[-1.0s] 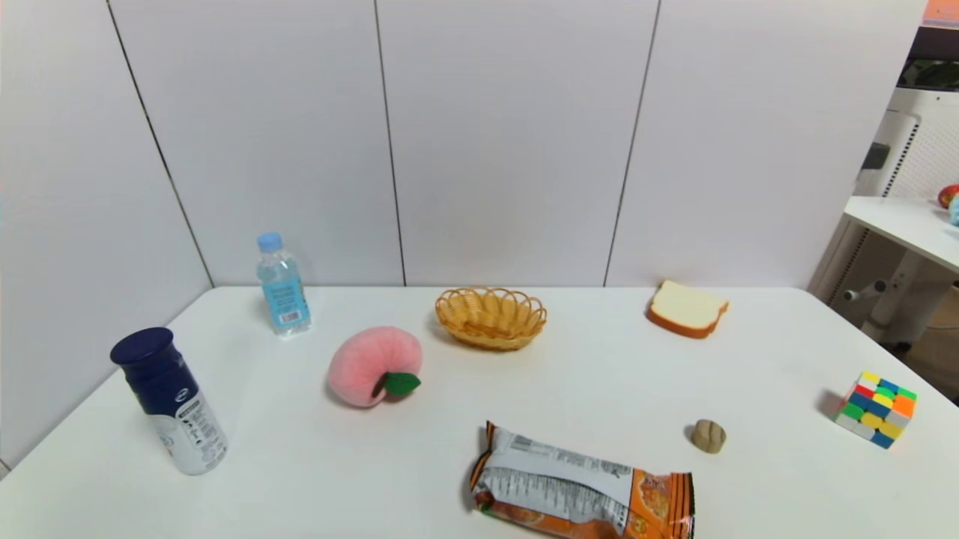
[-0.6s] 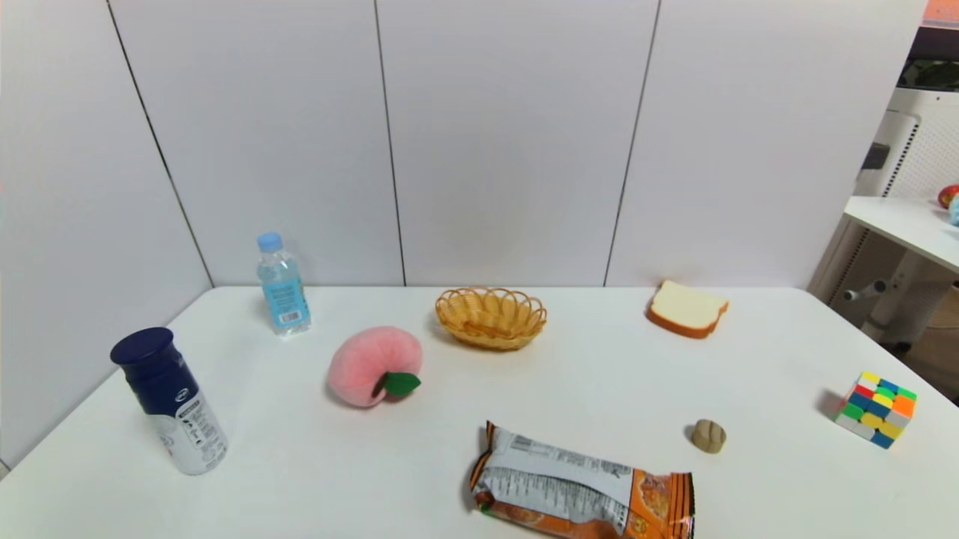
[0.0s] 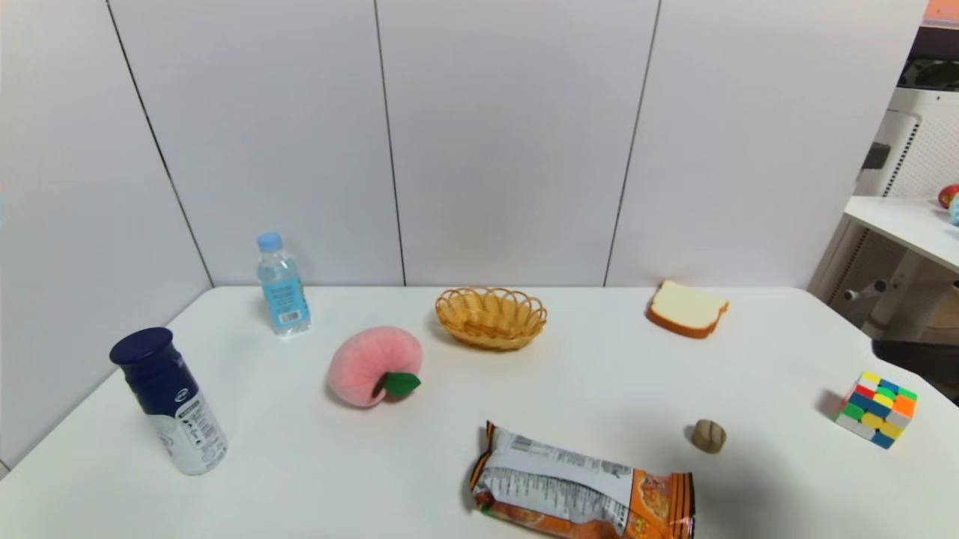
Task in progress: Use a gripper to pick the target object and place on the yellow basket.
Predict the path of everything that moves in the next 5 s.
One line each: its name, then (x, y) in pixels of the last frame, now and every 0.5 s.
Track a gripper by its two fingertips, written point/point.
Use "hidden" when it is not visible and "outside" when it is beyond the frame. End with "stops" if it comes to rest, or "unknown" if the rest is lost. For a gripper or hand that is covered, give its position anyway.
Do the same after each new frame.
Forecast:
small brown walnut-like object: (709, 436) (709, 436) (709, 436) (710, 437) (713, 437) (702, 427) (634, 376) (565, 325) (503, 297) (477, 320) (472, 323)
robot's right gripper: (864, 352)/(951, 320) (740, 390)/(803, 362) (702, 425)/(758, 399) (691, 442)/(745, 414) (695, 442)/(731, 423) (704, 438)/(716, 431) (661, 345)/(674, 340) (535, 249)/(547, 242) (506, 293)/(522, 282) (496, 308)/(530, 284) (666, 361)/(715, 332)

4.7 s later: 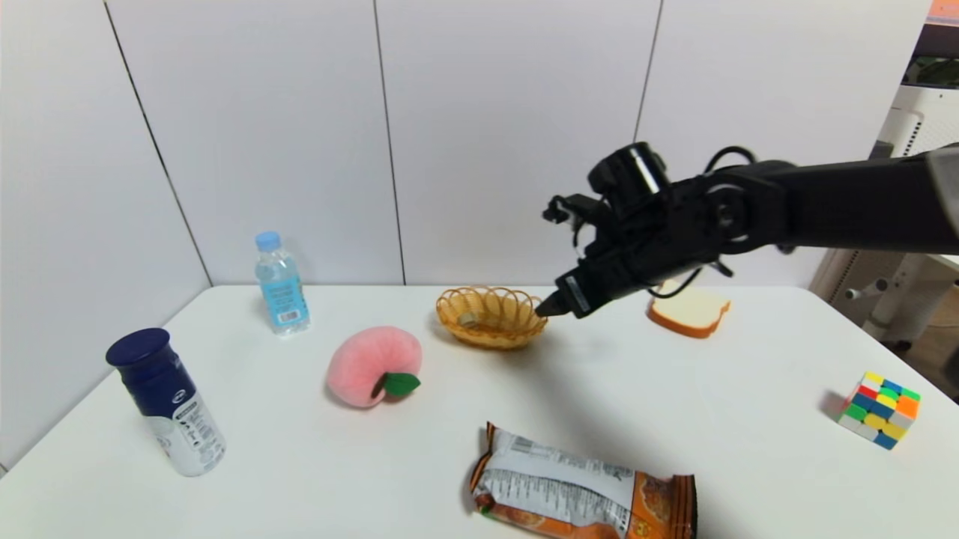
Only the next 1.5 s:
robot's right gripper: (541, 313)/(580, 287) (807, 427)/(871, 391) outside outside

